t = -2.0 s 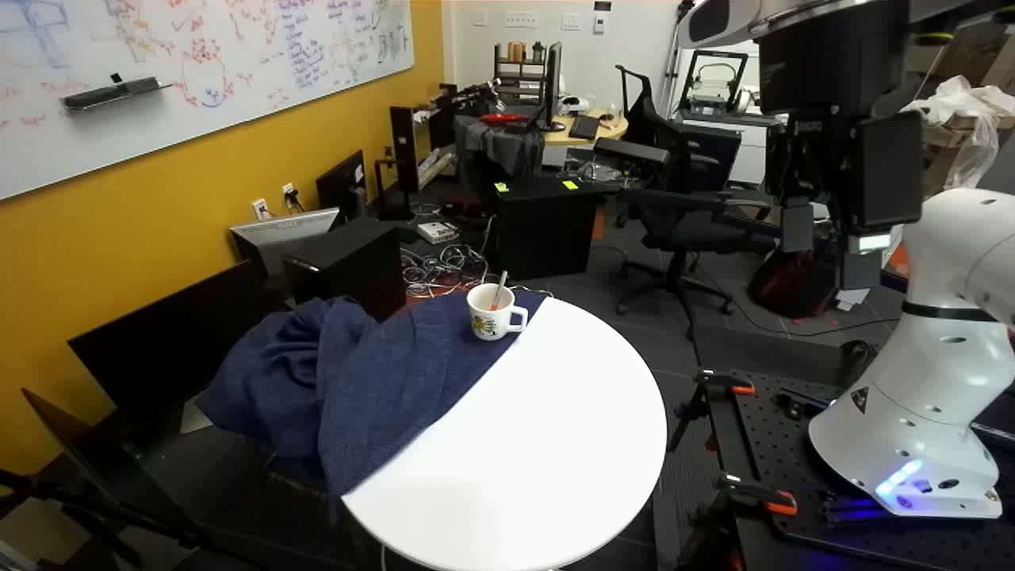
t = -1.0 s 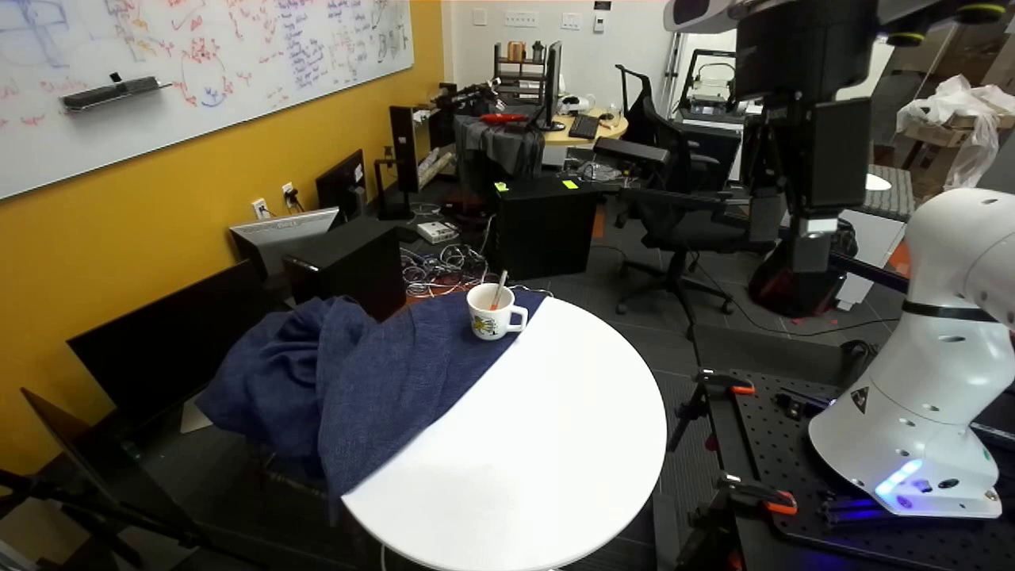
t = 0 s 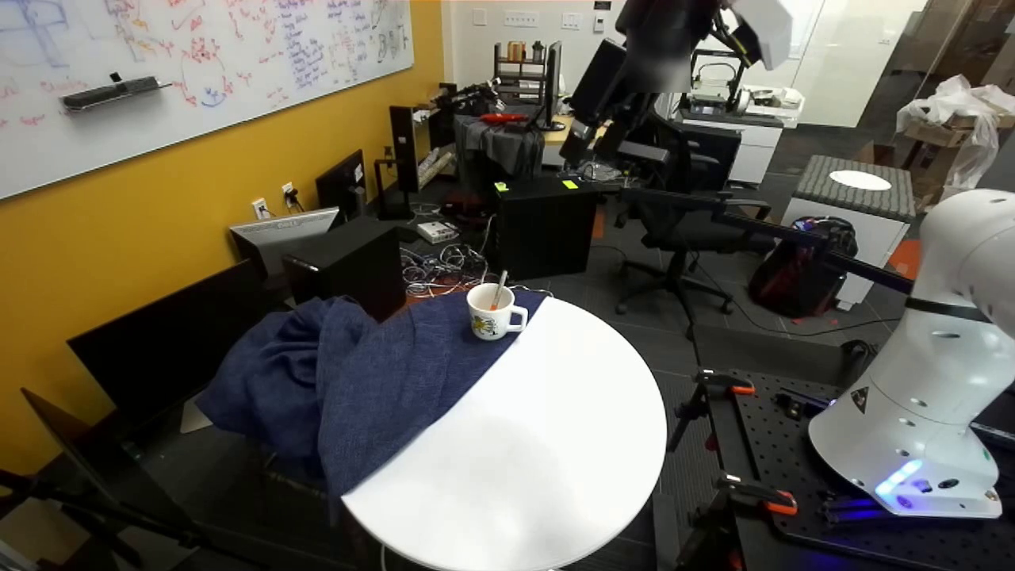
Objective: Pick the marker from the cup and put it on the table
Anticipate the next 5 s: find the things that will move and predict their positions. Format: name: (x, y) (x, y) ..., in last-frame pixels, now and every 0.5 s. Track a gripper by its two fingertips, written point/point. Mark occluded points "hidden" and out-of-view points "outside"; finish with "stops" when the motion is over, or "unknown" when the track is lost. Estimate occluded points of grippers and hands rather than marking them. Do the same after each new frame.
gripper: (598, 156)/(568, 158) (588, 135)/(544, 127) (594, 134)/(546, 125) (596, 157)/(548, 152) (578, 192)/(532, 191) (567, 209)/(523, 210) (562, 218)/(518, 221) (563, 223)/(519, 226) (558, 240)/(515, 242) (542, 251)/(500, 250) (526, 264)/(485, 263)

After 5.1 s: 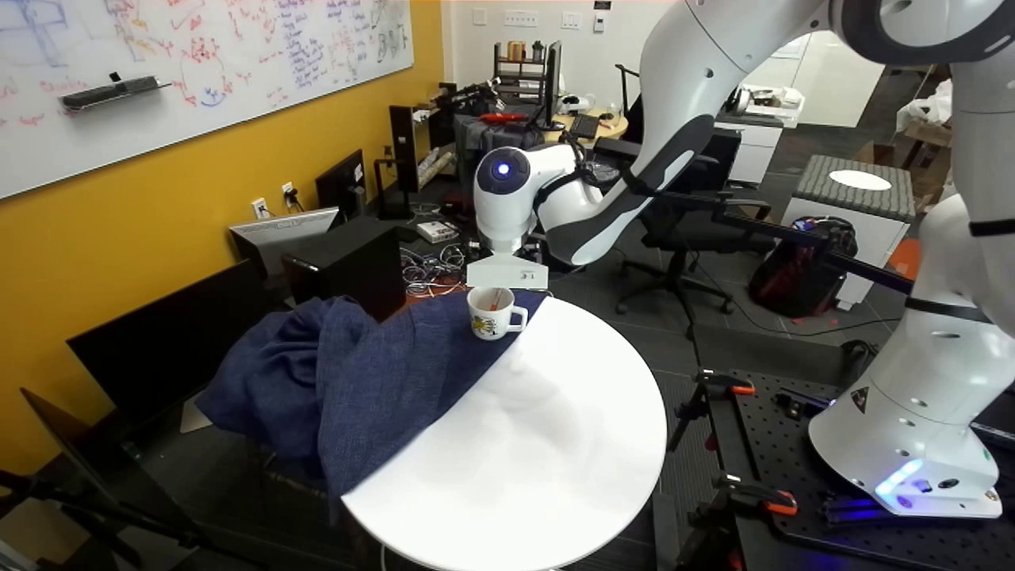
grey marker with orange cap: (495, 301) (495, 301) (495, 301) (493, 299) (489, 295) (486, 291) (482, 277) (473, 274) (461, 281) (447, 300) (441, 317)
gripper: (523, 266)/(482, 265) (519, 271)/(480, 271) (515, 275)/(481, 275) (502, 277)/(487, 277) (495, 276)/(490, 276) (487, 266)/(481, 266) (484, 246)/(478, 245) (480, 232)/(474, 232) (465, 244)/(459, 244) (448, 262)/(441, 262) (440, 275)/(433, 276)

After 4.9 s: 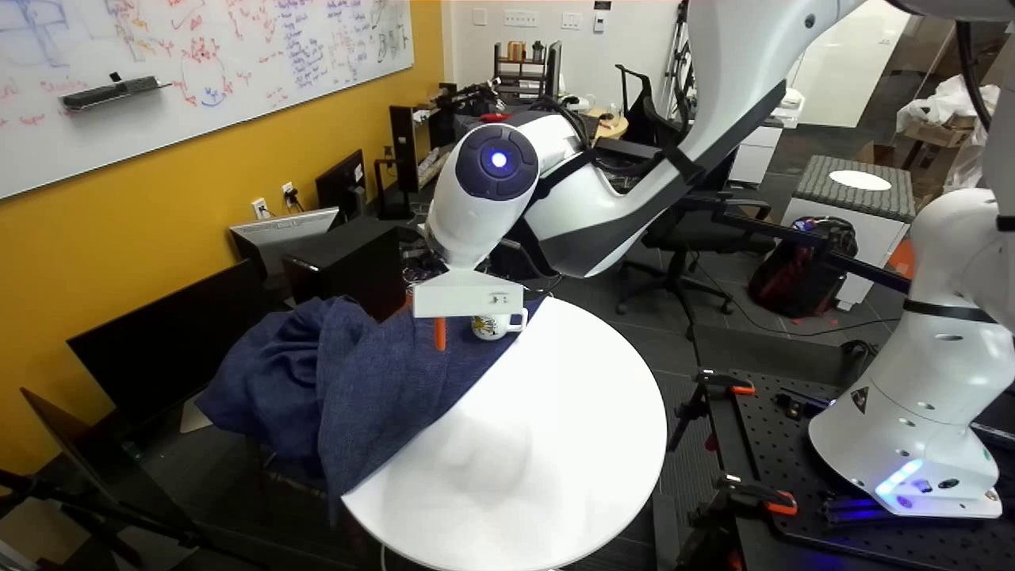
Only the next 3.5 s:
grey marker with orange cap: (441, 314) (439, 340) (436, 366) (435, 389) (436, 397) (440, 406) (451, 420) (452, 422)
gripper: (441, 273)/(434, 273) (432, 292)/(425, 293) (418, 321)/(411, 323) (415, 352)/(408, 355) (411, 366)/(405, 369) (417, 372)/(407, 379) (429, 362)/(394, 386) (430, 355)/(386, 384)

